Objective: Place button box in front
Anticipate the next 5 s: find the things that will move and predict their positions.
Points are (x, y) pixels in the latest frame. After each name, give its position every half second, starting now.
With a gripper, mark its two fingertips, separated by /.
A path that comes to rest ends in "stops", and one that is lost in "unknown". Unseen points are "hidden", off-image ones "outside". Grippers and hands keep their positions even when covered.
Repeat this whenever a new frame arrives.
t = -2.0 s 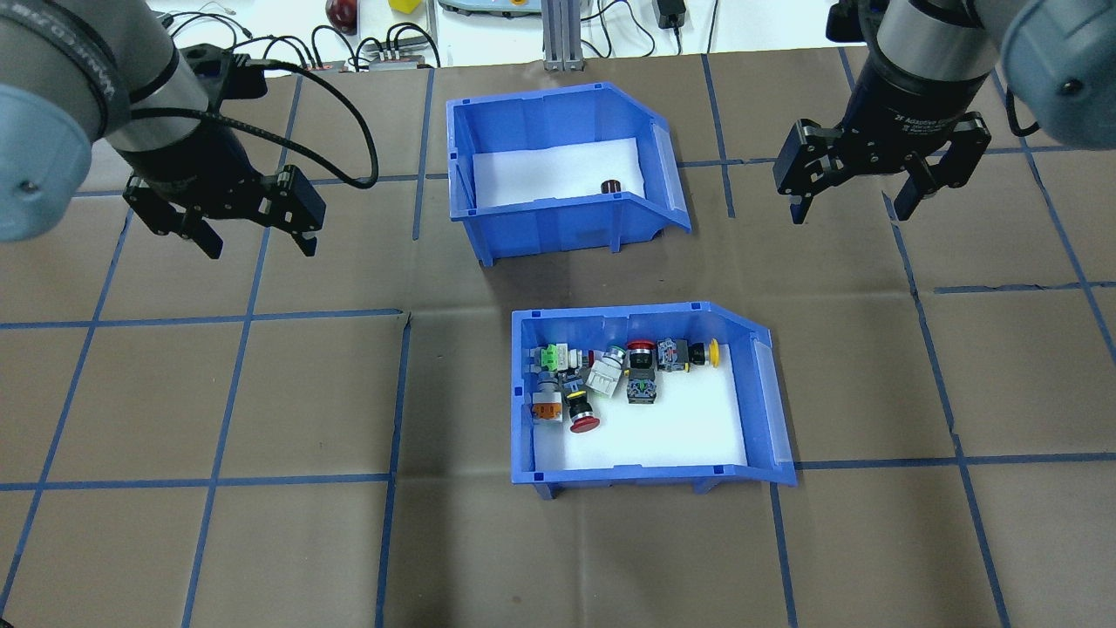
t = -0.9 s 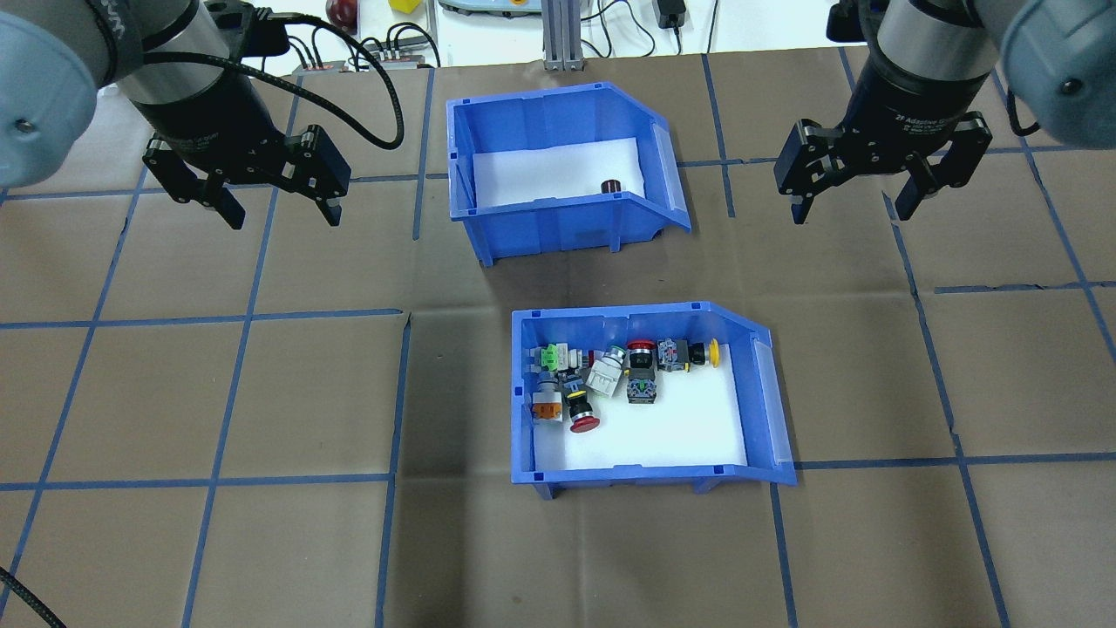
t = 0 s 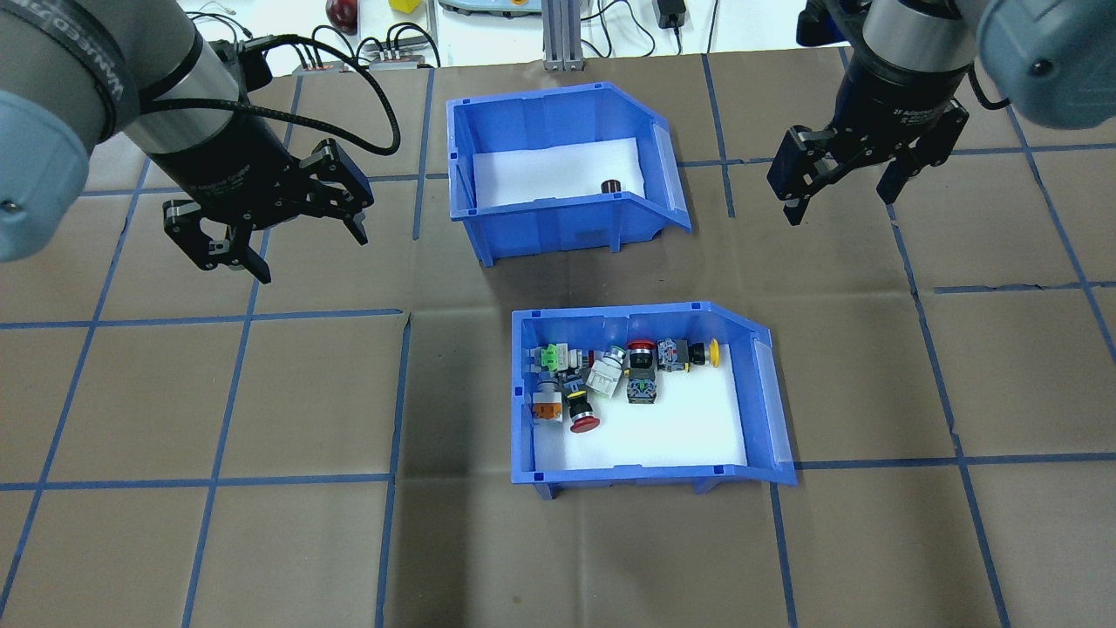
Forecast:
blue bin with push buttons: (647, 398) (647, 398) (647, 398) (647, 398) (647, 398) (647, 398) (647, 398) (647, 398) (647, 398) (648, 403) (633, 374)
blue bin with black parts: (563, 173) (563, 173) (563, 173) (563, 173) (563, 173) (563, 173) (563, 173) (562, 167) (582, 139) (669, 121) (799, 111)
robot's left gripper: (272, 273)/(360, 239) (365, 351)/(430, 283) (467, 439)/(496, 356) (540, 493)/(544, 407) (563, 523)/(564, 440) (590, 544)/(587, 462) (596, 538)/(592, 458) (618, 524)/(611, 452) (631, 505)/(628, 475) (637, 492)/(637, 492) (630, 462)/(630, 462)
robot's right gripper: (793, 217)/(880, 198) (735, 177)/(795, 135) (625, 161)/(660, 110) (578, 190)/(593, 134) (536, 210)/(538, 153) (537, 231)/(535, 176) (552, 223)/(551, 203) (556, 206)/(556, 202) (574, 180)/(574, 177) (677, 160)/(677, 157) (797, 153)/(797, 149)

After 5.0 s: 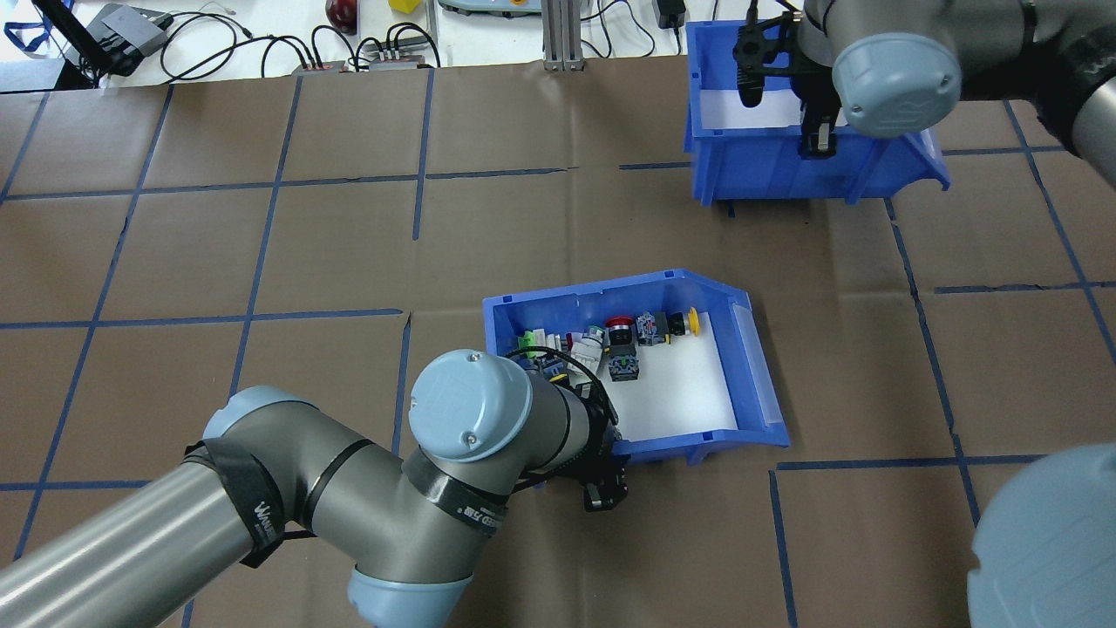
blue bin with push buttons: (631, 372) (597, 332) (547, 232) (570, 188) (579, 183) stops
blue bin with black parts: (811, 110) (855, 116) (923, 165) (933, 203) (930, 219) (925, 232) (914, 260) (898, 298) (863, 315) (777, 341) (727, 356)
robot's left gripper: (624, 457)/(624, 457) (546, 388)/(546, 388) (531, 305)/(531, 305) (562, 249)/(562, 243) (565, 255)/(565, 197) (543, 252)/(553, 189) (397, 281)/(451, 216) (250, 326)/(348, 296) (175, 318)/(279, 325) (182, 297)/(282, 313) (185, 278)/(284, 294)
robot's right gripper: (806, 152)/(806, 149) (896, 161)/(895, 157) (946, 210)/(945, 206) (957, 252)/(956, 248) (957, 272)/(955, 268) (953, 283)/(952, 278) (944, 321)/(943, 316) (924, 373)/(923, 367) (849, 400)/(848, 394) (767, 425)/(767, 419) (700, 443)/(700, 436)

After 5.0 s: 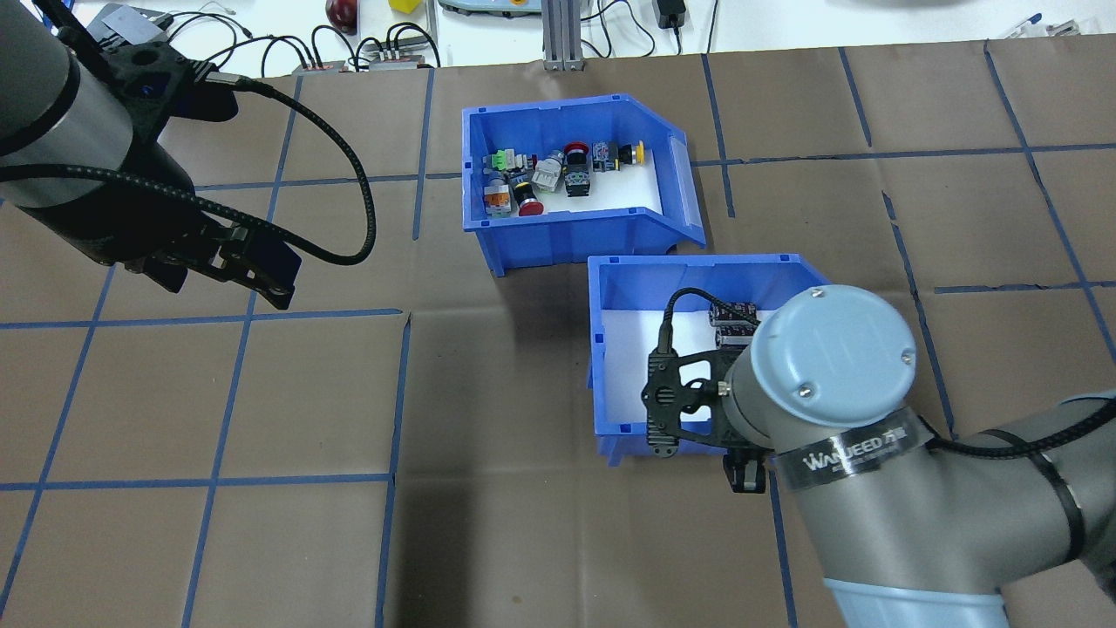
blue bin with black parts: (724, 358) (663, 380) (646, 389) stops
robot's left gripper: (184, 277)/(284, 294) (173, 284)/(275, 302) (173, 306)/(276, 324) (178, 309)/(279, 327) (190, 300)/(289, 316) (197, 308)/(295, 322) (198, 307)/(295, 321) (201, 308)/(298, 322) (203, 263)/(299, 275) (205, 248)/(304, 252) (213, 265)/(312, 262)
robot's right gripper: (694, 445)/(694, 438) (650, 464)/(650, 456) (634, 504)/(636, 424) (639, 489)/(640, 407) (677, 448)/(684, 362) (787, 354)/(820, 278) (856, 298)/(930, 258) (852, 244)/(947, 236) (795, 240)/(891, 236) (793, 229)/(890, 225) (795, 224)/(892, 219)

